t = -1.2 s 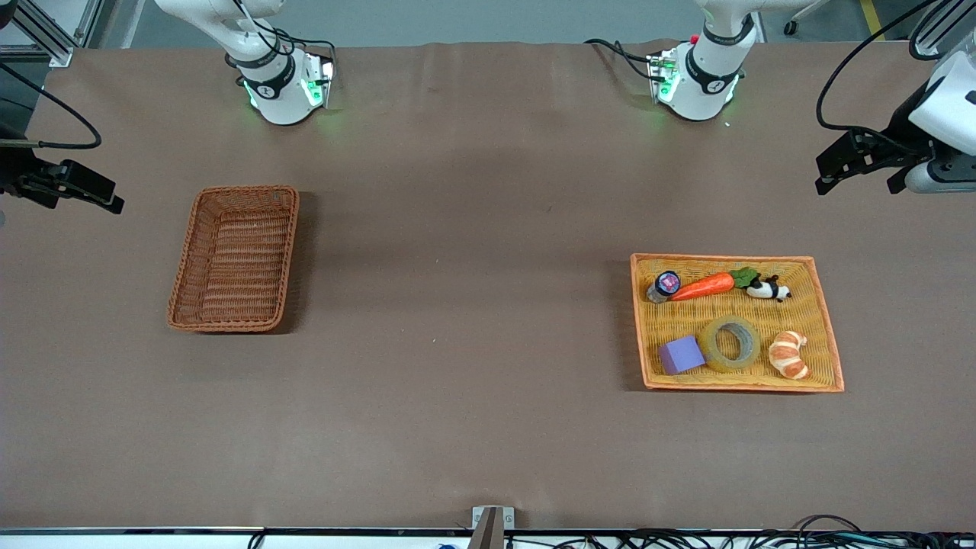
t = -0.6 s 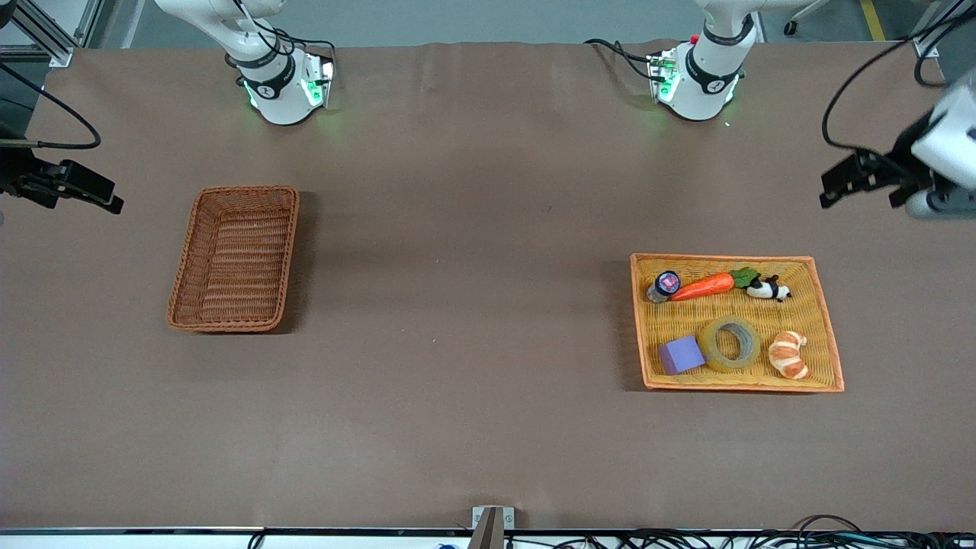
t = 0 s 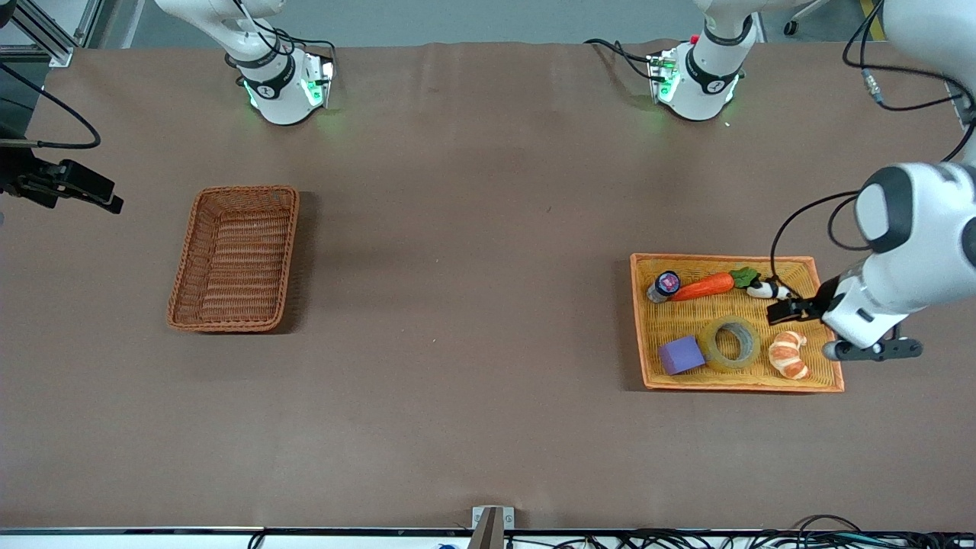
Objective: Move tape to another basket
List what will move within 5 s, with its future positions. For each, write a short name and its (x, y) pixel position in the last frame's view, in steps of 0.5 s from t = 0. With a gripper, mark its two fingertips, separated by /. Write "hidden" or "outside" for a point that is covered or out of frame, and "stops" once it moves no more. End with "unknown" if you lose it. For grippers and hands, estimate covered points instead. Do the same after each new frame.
yellowish tape roll: (729, 343) (729, 343) (731, 345) (730, 340) (674, 312) (527, 289) (463, 280) (453, 278) stops
robot's left gripper: (772, 321)/(819, 319) (742, 341)/(784, 340) (738, 340)/(759, 339) (765, 346)/(775, 346) (687, 305)/(698, 306) (514, 274)/(523, 272) (472, 274)/(481, 271) (464, 274)/(475, 271) (486, 304)/(527, 291) (689, 297)/(748, 286) (791, 257)/(856, 241)
robot's right gripper: (58, 202)/(118, 207) (58, 202)/(118, 207) (58, 202)/(118, 207) (58, 202)/(118, 207) (57, 202)/(117, 207) (57, 202)/(117, 207) (57, 202)/(117, 207) (58, 200)/(118, 205) (70, 200)/(129, 204) (273, 248)/(325, 248) (400, 275)/(443, 276)

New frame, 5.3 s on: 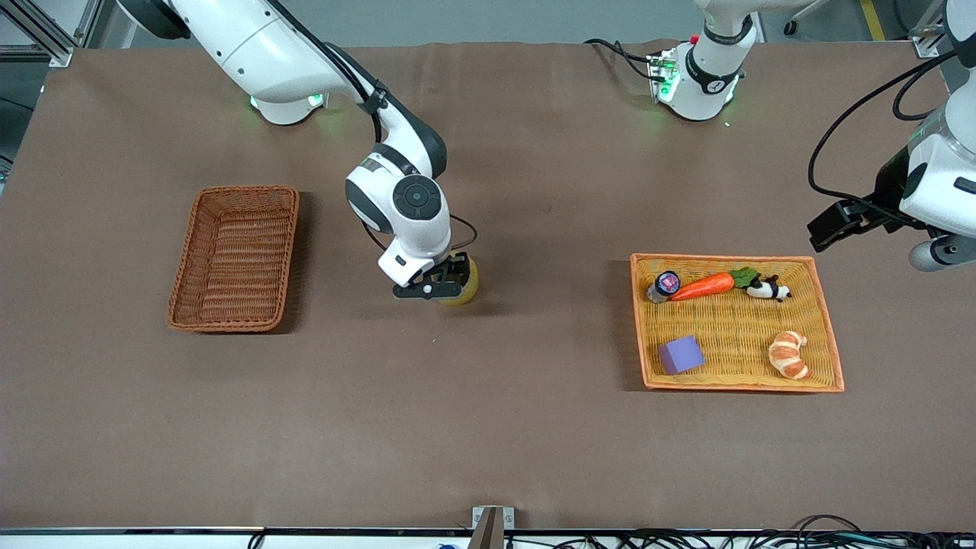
yellowish tape roll: (453, 278) (453, 278) (452, 280) (416, 280) (309, 264) (223, 248) (232, 248) (243, 254) stops
robot's left gripper: (817, 246)/(882, 228) (818, 216)/(884, 209) (812, 184)/(876, 180) (818, 185)/(883, 182) (823, 185)/(889, 182) stops
robot's right gripper: (413, 278)/(453, 277) (412, 281)/(451, 279) (422, 287)/(438, 287) (414, 289)/(423, 290) (262, 268)/(274, 269) (185, 248)/(196, 248) (205, 251)/(215, 251) (214, 260)/(229, 259) (153, 256)/(199, 257) (59, 211)/(117, 217) (38, 182)/(99, 187)

